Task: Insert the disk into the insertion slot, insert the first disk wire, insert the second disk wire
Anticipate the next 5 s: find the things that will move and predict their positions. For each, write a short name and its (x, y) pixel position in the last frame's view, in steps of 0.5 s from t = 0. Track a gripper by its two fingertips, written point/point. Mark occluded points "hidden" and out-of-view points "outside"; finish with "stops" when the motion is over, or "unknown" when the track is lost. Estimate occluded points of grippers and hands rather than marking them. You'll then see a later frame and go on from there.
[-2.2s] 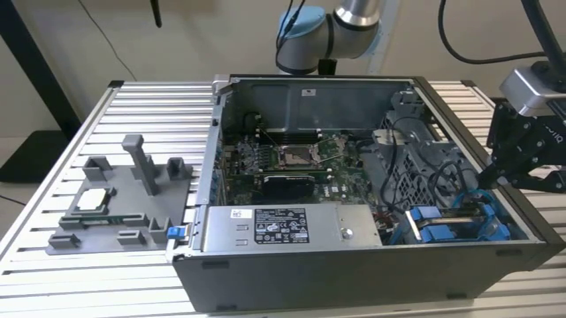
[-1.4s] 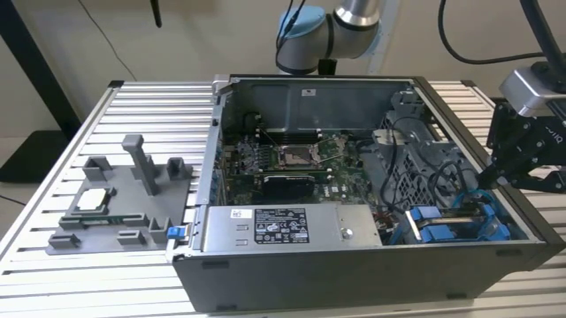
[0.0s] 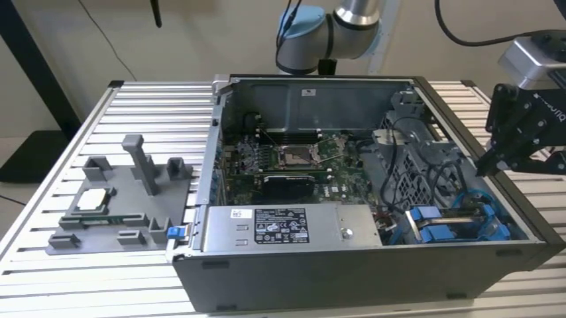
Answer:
gripper: (486, 167)/(486, 167) (479, 166)/(479, 166) (468, 166)/(468, 166) (455, 168)/(455, 168) (453, 174)/(453, 174) (454, 181)/(454, 181) (456, 187)/(456, 187) (458, 193)/(458, 193) (459, 196)/(459, 196) stops

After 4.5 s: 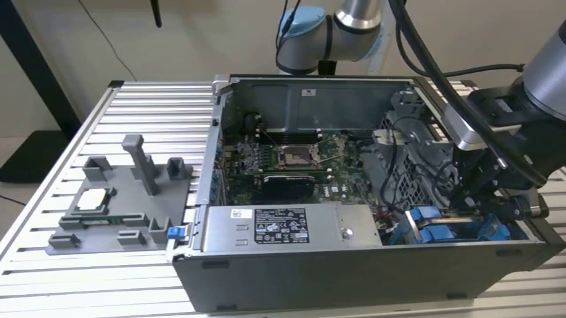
gripper: (458, 199)/(458, 199) (458, 199)/(458, 199) (459, 199)/(459, 199) (460, 199)/(460, 199) (460, 201)/(460, 201) (460, 201)/(460, 201) (459, 201)/(459, 201) (459, 201)/(459, 201) (459, 201)/(459, 201) (458, 204)/(458, 204) (448, 173)/(478, 230)

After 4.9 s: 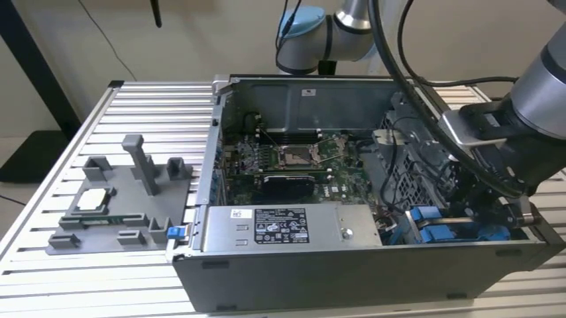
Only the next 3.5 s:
gripper: (448, 173)/(478, 230) (451, 169)/(482, 226) (455, 162)/(488, 219) (459, 156)/(493, 214) (464, 148)/(499, 207) (464, 145)/(500, 204) stops

